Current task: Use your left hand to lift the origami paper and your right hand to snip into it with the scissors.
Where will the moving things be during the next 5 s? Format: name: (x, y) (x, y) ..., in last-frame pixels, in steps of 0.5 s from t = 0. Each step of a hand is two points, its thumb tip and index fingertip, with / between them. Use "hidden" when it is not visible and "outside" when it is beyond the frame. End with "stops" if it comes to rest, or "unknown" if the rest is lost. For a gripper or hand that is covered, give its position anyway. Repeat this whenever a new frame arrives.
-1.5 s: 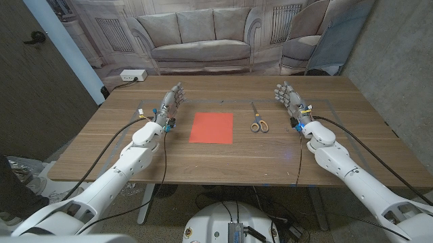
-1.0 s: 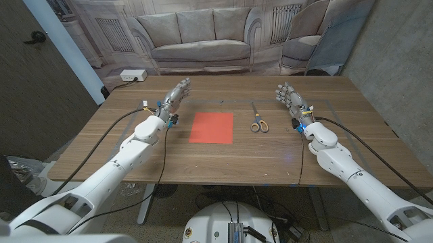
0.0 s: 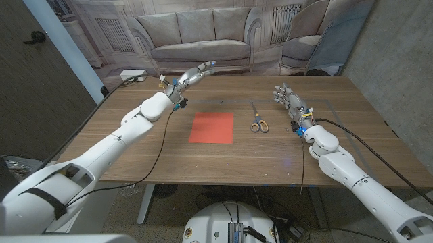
left robot hand: (212, 72)/(215, 63) (224, 73)/(229, 63) (236, 74)/(244, 63) (248, 75)/(258, 63) (251, 81)/(265, 71) (254, 87)/(270, 80) (255, 94)/(271, 88) (255, 100)/(271, 94) (251, 106)/(268, 100) (248, 110)/(265, 105) (248, 113)/(262, 110)
right robot hand: (285, 86)/(276, 87) (284, 84)/(276, 85) (283, 82)/(276, 83) (283, 80)/(275, 80) (284, 78)/(277, 79) (285, 77)/(278, 78) (287, 78)/(279, 79) (290, 78)/(280, 80) (291, 78)/(280, 81) stops

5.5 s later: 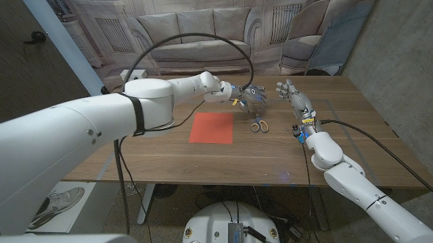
left robot hand: (248, 113)/(260, 112) (250, 115)/(260, 114) (253, 117)/(260, 116) (254, 117)/(260, 116) (255, 118)/(261, 117) (257, 119)/(262, 118) (256, 119)/(262, 118) (254, 118)/(259, 117) (252, 117)/(258, 115) (252, 114)/(258, 113) (252, 110)/(258, 109)

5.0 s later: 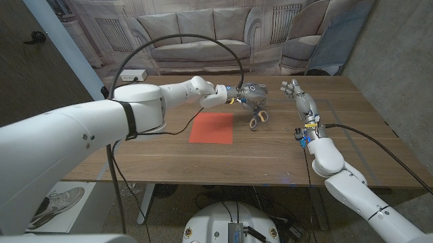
scissors with grey and yellow handles: (255, 115) (255, 109) (255, 104) (258, 102) (265, 101) (270, 101) (277, 100) (285, 99) (288, 98) (288, 94) (288, 92)
left robot hand: (252, 110)/(258, 109) (251, 105)/(257, 102) (251, 101)/(257, 97) (254, 99)/(260, 95) (260, 98)/(266, 93) (267, 98)/(272, 93) (273, 97)/(278, 93) (281, 97)/(286, 93) (283, 95)/(288, 92) (283, 91)/(288, 88) (282, 89)/(286, 86)
right robot hand: (294, 80)/(282, 83) (290, 84)/(283, 85) (287, 91)/(285, 88) (284, 95)/(289, 91) (285, 100)/(295, 92) (289, 101)/(299, 90) (289, 98)/(300, 86) (288, 98)/(300, 84) (287, 99)/(299, 84) (286, 101)/(299, 82) (286, 102)/(299, 78)

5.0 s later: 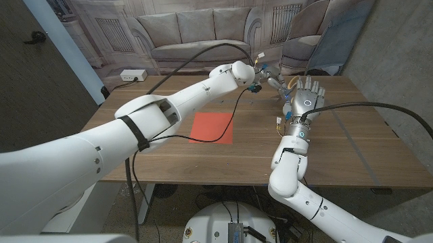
right robot hand: (286, 102)/(299, 79) (288, 99)/(301, 69) (291, 99)/(302, 66) (293, 99)/(304, 67) (294, 99)/(304, 66) (296, 97)/(304, 67) (295, 96)/(301, 69) (293, 95)/(298, 69) (292, 94)/(294, 70) (293, 93)/(288, 70) (297, 94)/(288, 71)

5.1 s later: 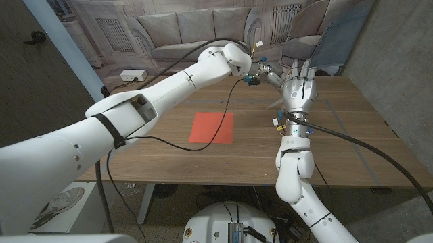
scissors with grey and yellow handles: (294, 95) (293, 95) (293, 95) (290, 95) (295, 89) stops
left robot hand: (285, 88)/(291, 85) (284, 87)/(291, 84) (283, 87)/(290, 84) (283, 86)/(290, 83) (284, 80)/(290, 78) (286, 72)/(291, 74) (285, 71)/(292, 74) (282, 71)/(289, 77) (281, 71)/(289, 77) stops
right robot hand: (298, 94)/(288, 72) (298, 95)/(286, 71) (298, 95)/(286, 73) (298, 94)/(286, 79) (298, 91)/(291, 78) (298, 88)/(293, 79) (298, 88)/(293, 79) (297, 88)/(296, 75) stops

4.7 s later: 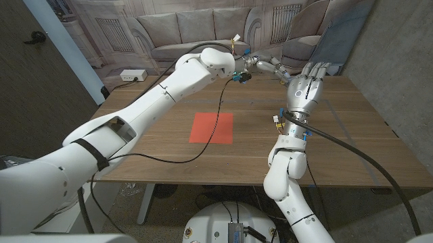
scissors with grey and yellow handles: (296, 85) (295, 85) (295, 85) (291, 83) (292, 82) (293, 78) (293, 76) (292, 74) (292, 72) stops
left robot hand: (279, 72)/(288, 78) (279, 73)/(287, 79) (279, 73)/(287, 79) (280, 71)/(288, 78) (281, 71)/(289, 77) (281, 67)/(290, 73) (280, 65)/(290, 69) (280, 63)/(291, 66) (280, 62)/(291, 64) (282, 63)/(292, 62) (283, 63)/(292, 60)
right robot hand: (294, 87)/(296, 75) (293, 87)/(296, 75) (293, 87)/(297, 73) (291, 83)/(300, 67) (289, 83)/(300, 71) (290, 80)/(301, 68) (290, 78)/(300, 67) (289, 77)/(299, 66) (288, 75)/(298, 66) stops

